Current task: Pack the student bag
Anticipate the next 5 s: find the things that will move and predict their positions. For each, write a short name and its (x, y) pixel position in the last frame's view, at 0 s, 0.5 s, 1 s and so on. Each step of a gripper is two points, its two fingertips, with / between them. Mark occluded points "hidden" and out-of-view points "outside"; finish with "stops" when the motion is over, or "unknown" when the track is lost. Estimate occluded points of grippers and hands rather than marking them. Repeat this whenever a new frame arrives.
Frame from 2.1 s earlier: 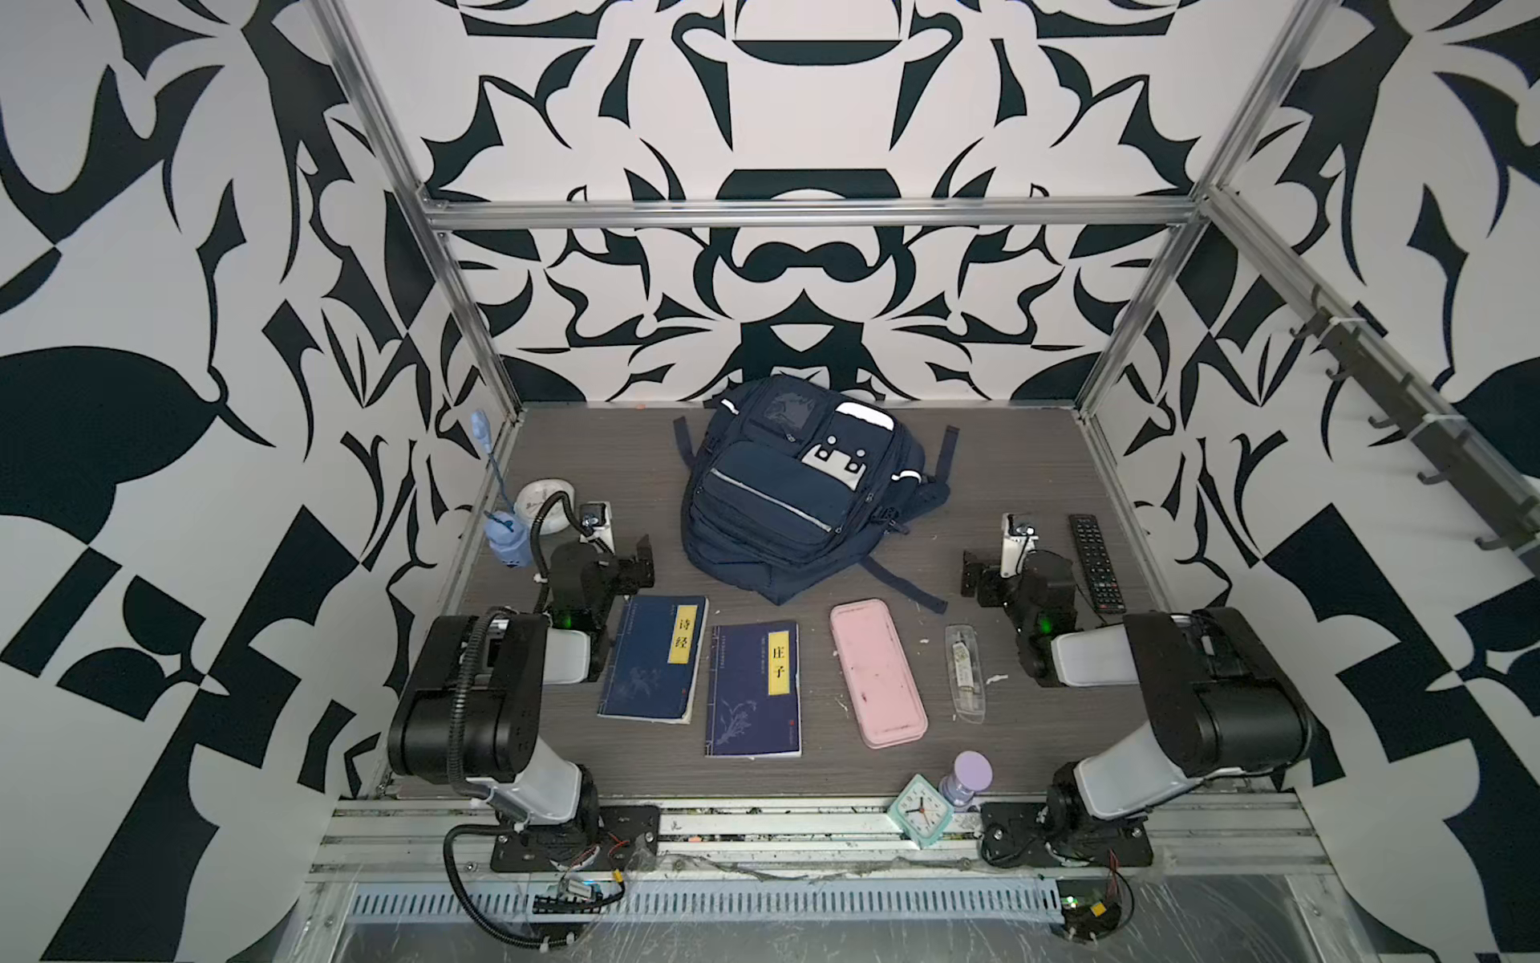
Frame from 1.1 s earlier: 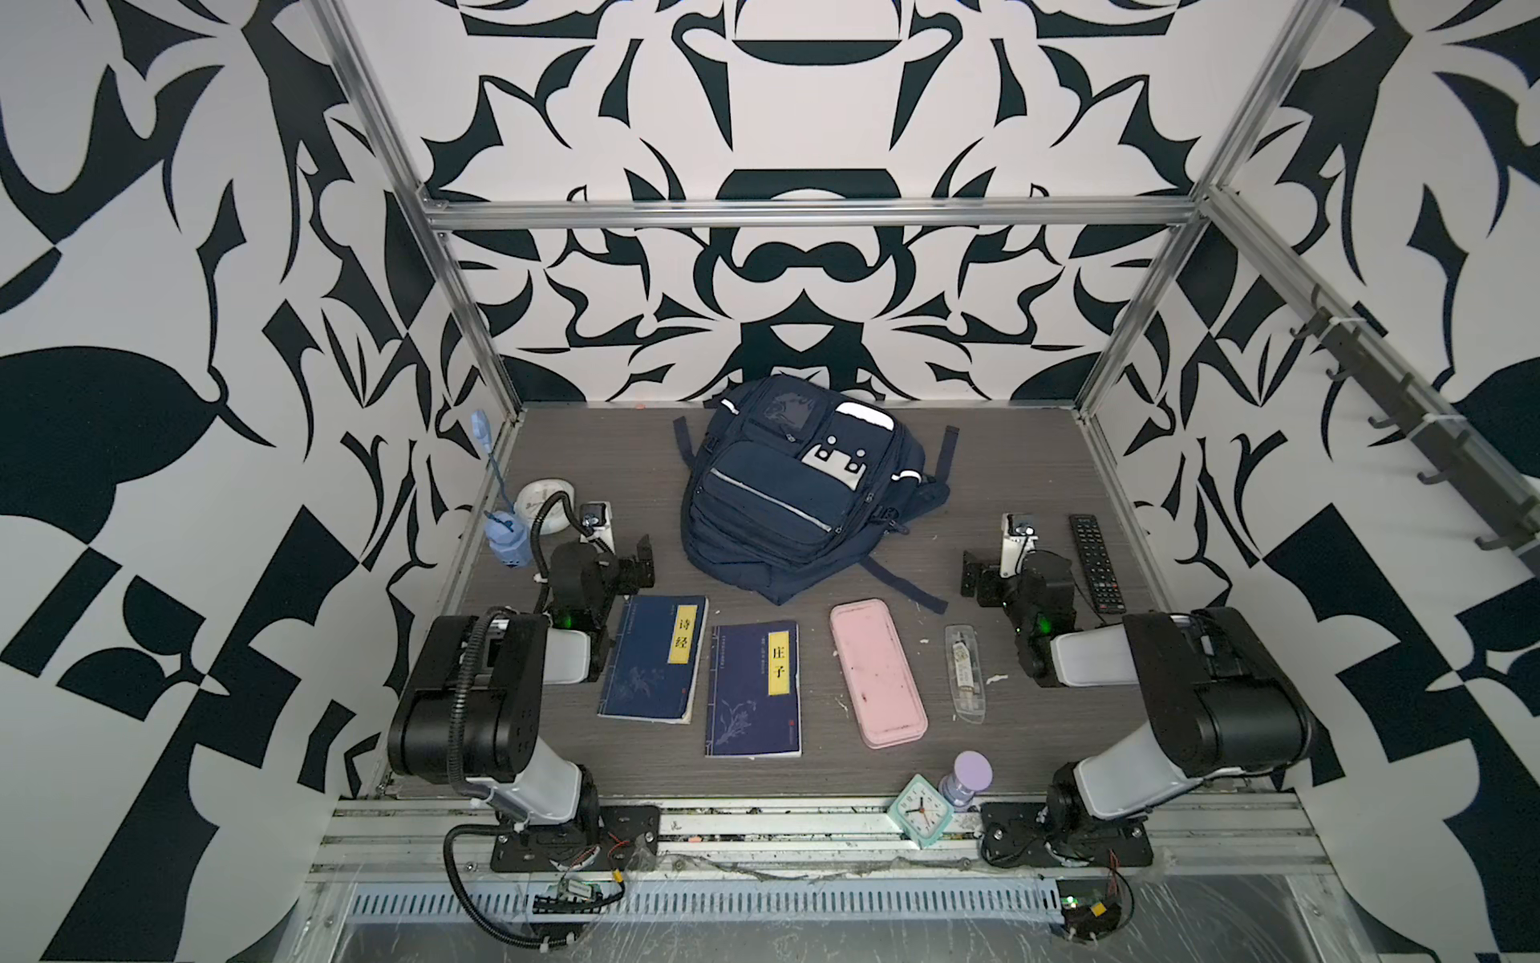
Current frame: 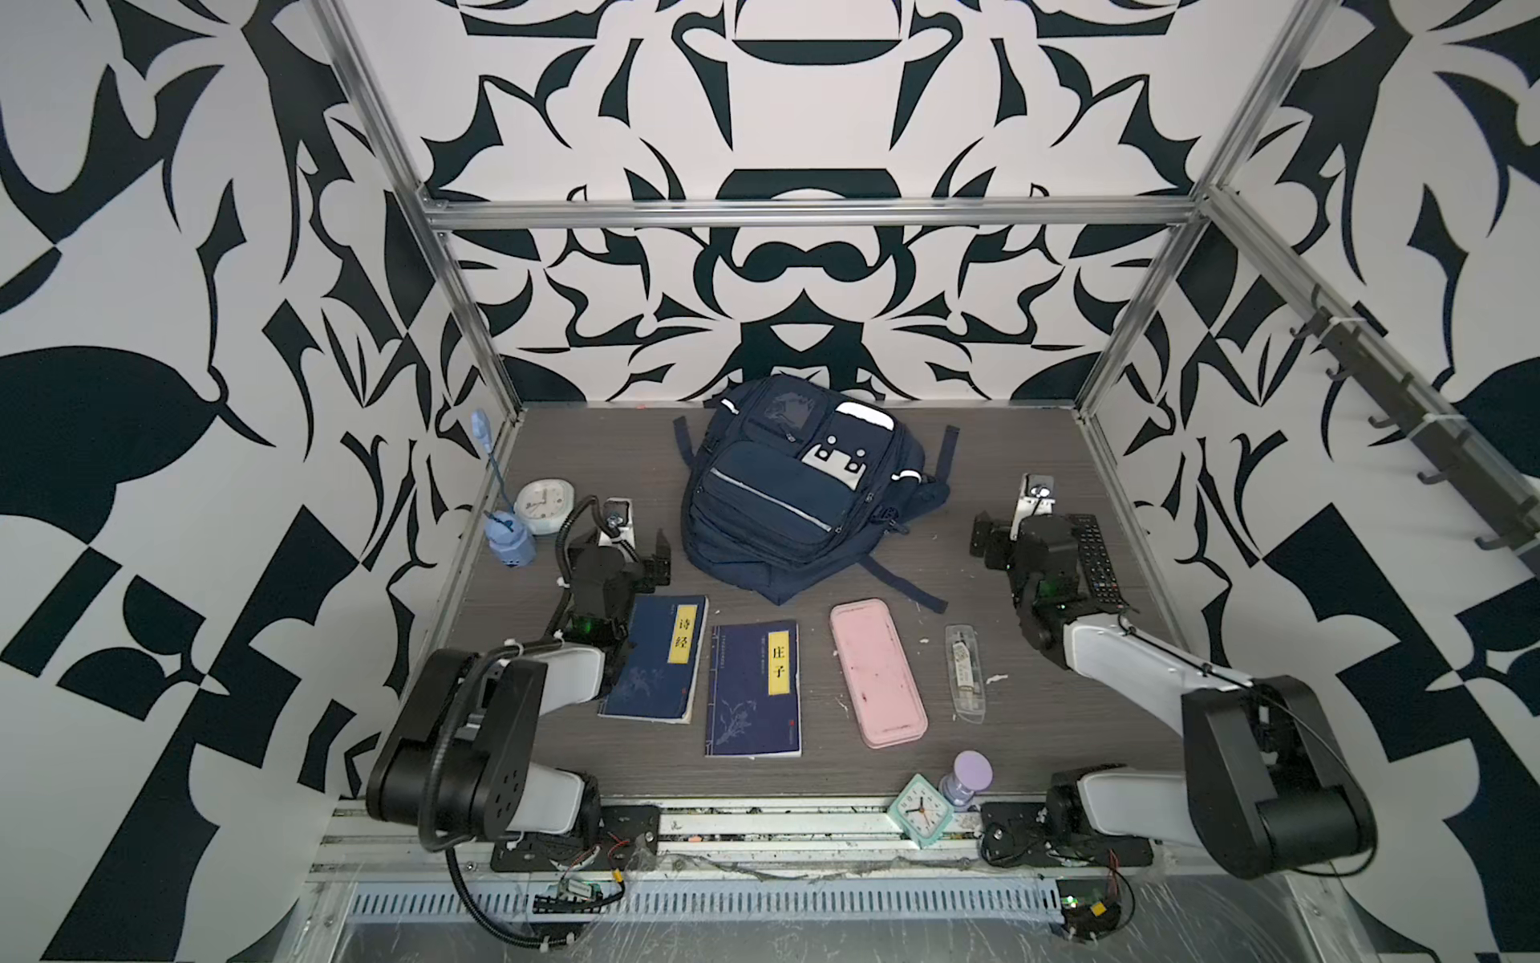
left gripper: (662, 532)/(662, 554) (676, 460)/(676, 486) (746, 515)/(739, 539) (786, 534)/(779, 560) (810, 528)/(803, 552) (818, 524)/(811, 546) (812, 530)/(806, 548) (801, 540)/(798, 551) (776, 522)/(773, 530) (753, 506)/(752, 511) (747, 497)/(747, 502)
right gripper: (979, 515)/(977, 537) (996, 472)/(991, 496) (934, 518)/(934, 547) (897, 536)/(897, 561) (897, 540)/(897, 562) (904, 542)/(904, 563) (906, 542)/(906, 564) (907, 544)/(907, 565) (898, 546)/(899, 566) (860, 556)/(865, 575) (840, 556)/(845, 572)

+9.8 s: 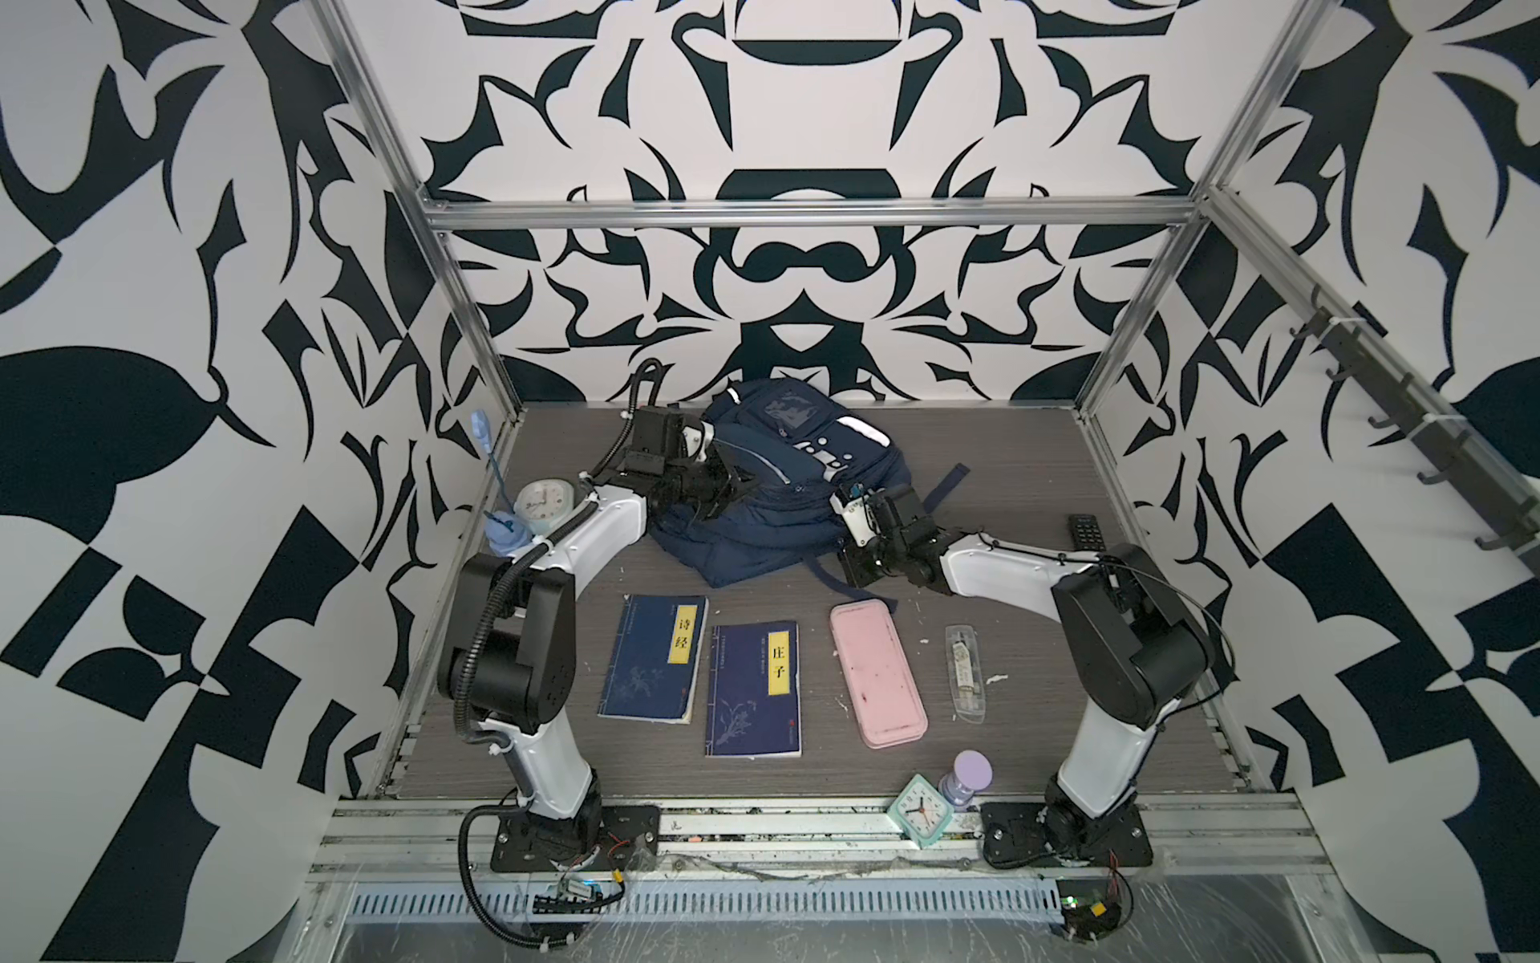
navy backpack: (780, 479) (780, 480) (782, 484) (809, 484) (809, 491) (792, 493) (760, 491) (728, 489) (726, 487) (741, 482) (748, 479)
left gripper: (744, 479)/(744, 484) (745, 475)/(745, 480) (741, 468)/(741, 472) (734, 472)/(734, 476) (736, 490)/(736, 495) (726, 498)/(726, 503) (709, 510)/(709, 515) (692, 522)/(692, 527) (689, 521)/(689, 526) (695, 510)/(695, 515) (699, 506)/(699, 510)
right gripper: (837, 554)/(840, 561) (776, 574)/(778, 581) (779, 578)/(782, 585) (852, 567)/(854, 574) (841, 579)/(843, 586) (826, 582)/(829, 589) (816, 568)/(818, 575) (805, 554)/(808, 562) (784, 563)/(786, 571) (755, 569)/(757, 576) (730, 572)/(733, 580)

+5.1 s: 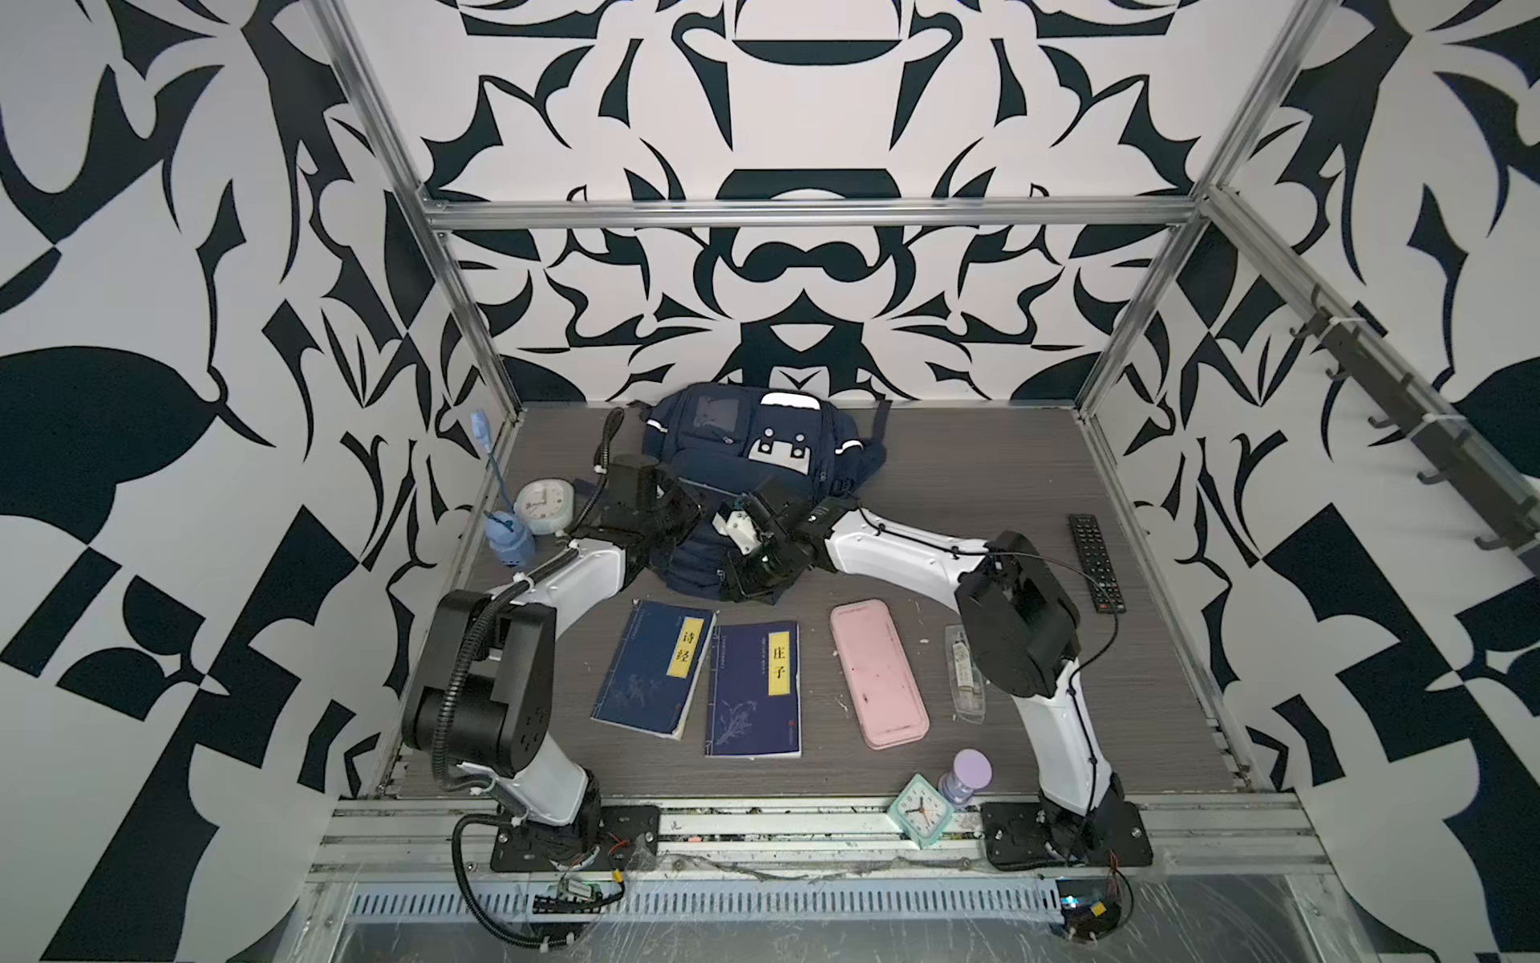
navy backpack: (748, 479) (780, 481) (791, 488) (802, 492) (814, 495) (821, 496) (820, 498) (813, 497) (768, 479) stops
left gripper: (700, 506)/(700, 510) (715, 482)/(715, 487) (740, 498)/(740, 503) (744, 502)/(744, 507) (746, 503)/(746, 508) (744, 493)/(744, 498) (748, 487)/(748, 491) (734, 492)/(734, 497) (701, 508)/(701, 513) stops
right gripper: (724, 575)/(727, 583) (824, 558)/(826, 566) (829, 564)/(831, 572) (796, 574)/(799, 582) (760, 584)/(763, 591) (766, 590)/(768, 597) (777, 594)/(780, 602) (781, 589)/(783, 596) (795, 571)/(797, 578) (772, 570)/(774, 577) (749, 569)/(751, 576)

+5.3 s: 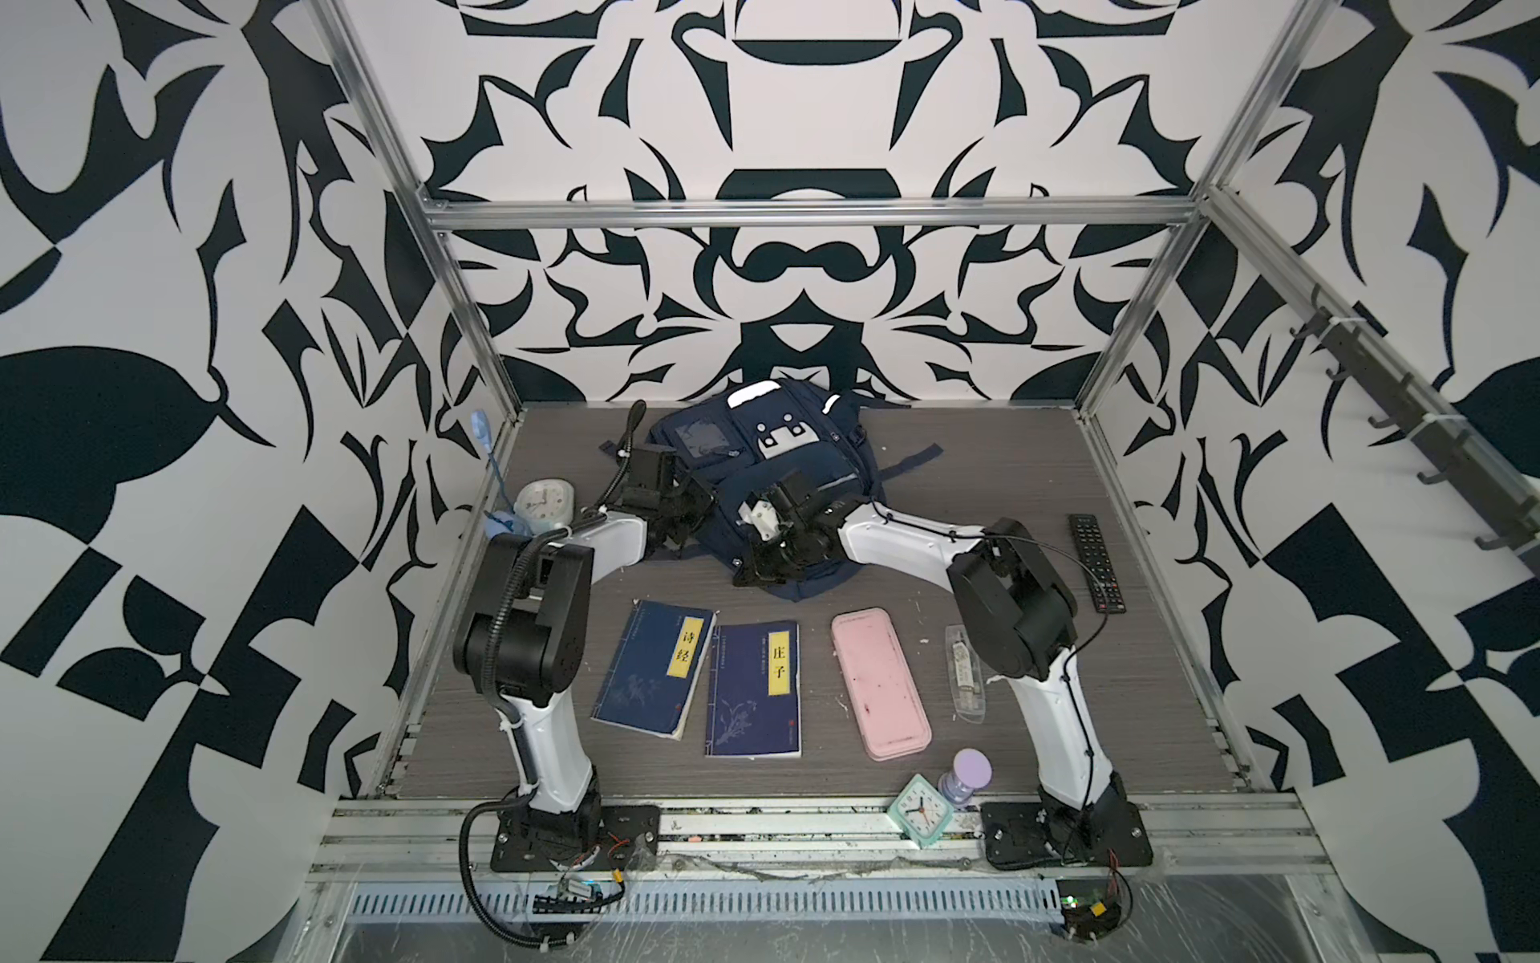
navy backpack: (775, 481) (797, 480) stops
left gripper: (712, 506)/(712, 510) (717, 500)/(717, 505) (722, 513)/(722, 518) (726, 524)/(726, 529) (724, 525)/(724, 530) (715, 518)/(712, 529) (706, 509)/(699, 530) (717, 518)/(712, 542) (739, 609)/(735, 636) (743, 663)/(736, 687) (740, 680)/(730, 699)
right gripper: (736, 568)/(739, 575) (796, 565)/(799, 572) (802, 571)/(804, 578) (762, 564)/(764, 571) (735, 550)/(737, 558) (766, 556)/(770, 569) (817, 567)/(821, 590) (808, 573)/(811, 602) (788, 637)/(792, 662) (787, 668)/(792, 690) (792, 672)/(798, 693)

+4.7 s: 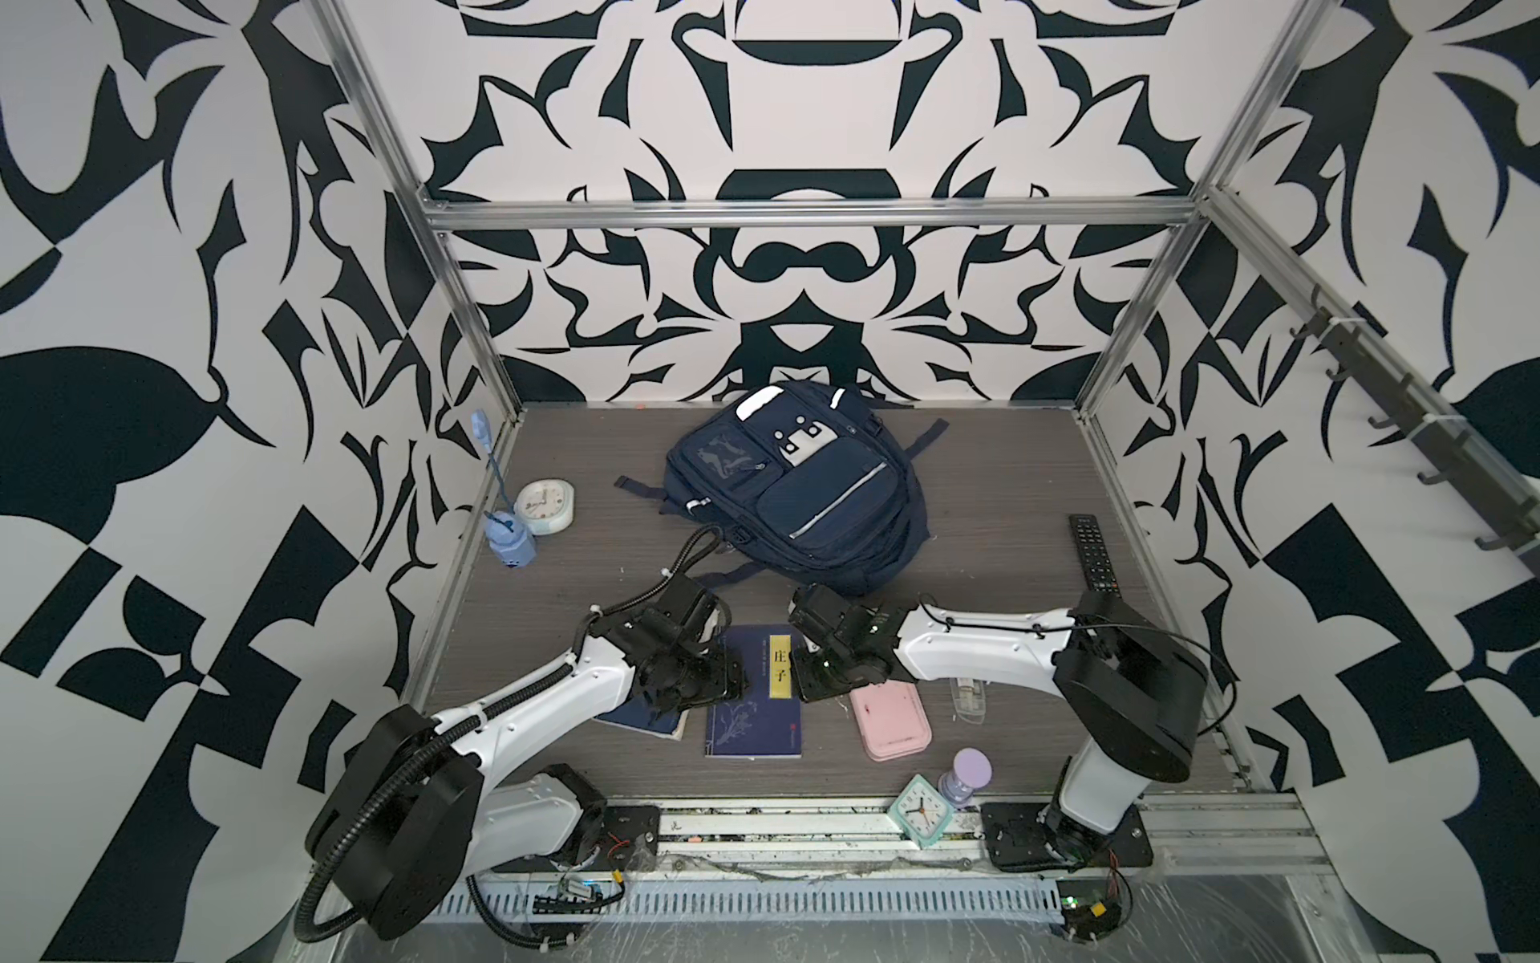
indigo book with yellow label: (753, 689) (753, 689) (763, 689) (770, 674) (765, 677) (777, 622) (792, 592) (791, 589) (790, 588) (805, 581) (883, 550)
left gripper: (739, 674)/(731, 696) (741, 684)/(729, 701) (739, 684)/(731, 703) (758, 660)/(756, 674) (758, 664)/(756, 672) (772, 616)/(772, 624) (789, 585)/(789, 592) (788, 583)/(788, 590) (786, 583)/(786, 590) (784, 576)/(784, 585) (783, 541)/(779, 561)
right gripper: (792, 672)/(796, 693) (792, 672)/(799, 693) (794, 664)/(801, 686) (792, 664)/(799, 686) (796, 669)/(804, 691) (827, 599)/(834, 625) (813, 580)/(823, 604) (811, 578)/(819, 597) (808, 578)/(813, 590) (822, 572)/(824, 579) (900, 542)/(902, 549)

